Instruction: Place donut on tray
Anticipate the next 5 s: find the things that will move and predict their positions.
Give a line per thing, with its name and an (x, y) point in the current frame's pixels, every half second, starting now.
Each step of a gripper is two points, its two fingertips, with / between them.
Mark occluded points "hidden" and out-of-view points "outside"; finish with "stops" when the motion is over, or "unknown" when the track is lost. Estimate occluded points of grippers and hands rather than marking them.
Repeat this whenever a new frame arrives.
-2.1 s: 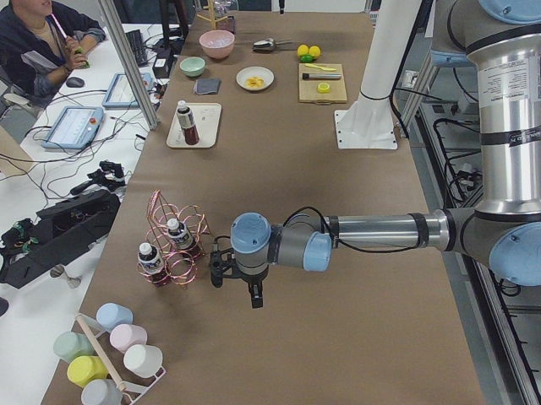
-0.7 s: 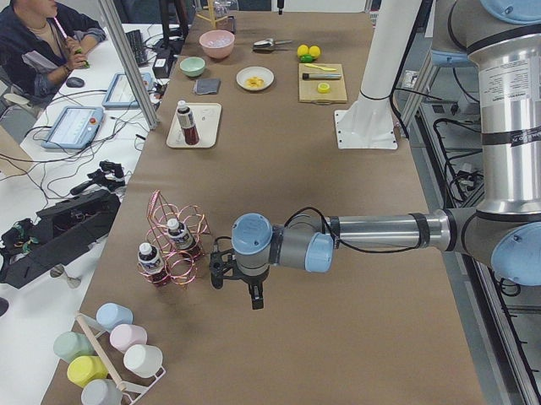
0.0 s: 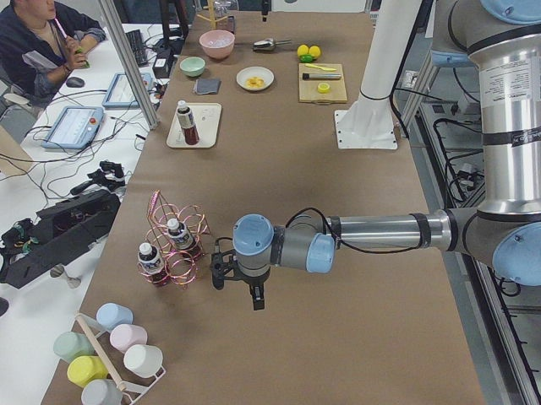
white plate: (254, 78) (254, 78) (254, 78) (254, 78) (254, 78) (254, 78) (255, 78) (252, 79) (245, 80) (233, 84) (220, 91)
yellow twisted donut: (254, 82) (254, 82) (254, 82) (254, 82) (254, 82) (254, 82) (255, 82) (252, 82) (245, 83) (233, 88) (218, 96)
left gripper (background): (265, 21)/(265, 19) (257, 46)/(257, 44) (253, 62)/(253, 61) (255, 66)/(255, 64) (256, 69)/(256, 67) (257, 70)/(257, 67) (258, 70)/(258, 68) (255, 70)/(255, 68) (250, 69)/(251, 68) (241, 73)/(242, 71) (230, 80)/(232, 78)

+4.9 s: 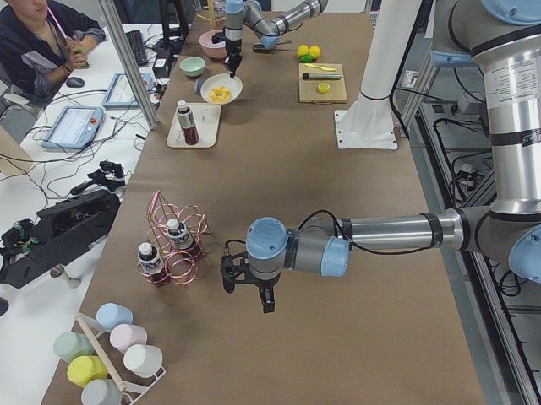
white plate: (221, 89) (214, 99) (206, 108) (203, 113) stops
yellow twisted donut: (220, 94) (212, 104) (203, 114) (200, 118) stops
left gripper (background): (232, 78)/(233, 76) (225, 88)/(227, 86) (218, 97)/(220, 95) (217, 97)/(220, 93) (219, 90)/(225, 84) (222, 84)/(229, 75) (234, 68)/(240, 60) (249, 48)/(254, 42) (265, 28)/(267, 24) (270, 20)/(271, 16) (272, 15)/(273, 12)

